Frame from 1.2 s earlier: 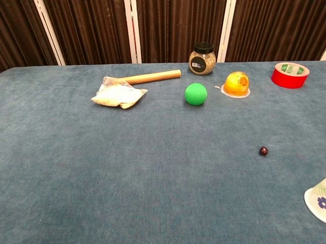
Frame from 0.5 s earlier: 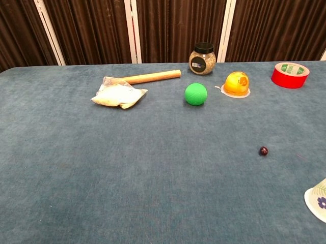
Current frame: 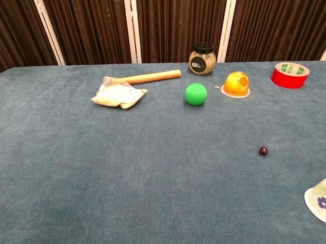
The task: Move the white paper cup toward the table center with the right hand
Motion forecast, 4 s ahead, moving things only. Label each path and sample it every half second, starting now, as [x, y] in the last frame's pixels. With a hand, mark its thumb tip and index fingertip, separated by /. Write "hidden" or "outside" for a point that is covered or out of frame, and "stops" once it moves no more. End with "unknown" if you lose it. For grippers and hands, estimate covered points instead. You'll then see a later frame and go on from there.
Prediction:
white floral paper cup: [325, 197] [325, 197] [325, 197] [325, 198] [315, 179] [288, 141] [268, 133] [262, 136] [259, 136]
right robot hand: outside outside [325, 205]/[312, 156] [325, 206]/[315, 169] [320, 185]/[308, 163] [296, 145]/[275, 128] [273, 136]/[257, 120] [275, 142]/[252, 113] [300, 144]/[266, 103]

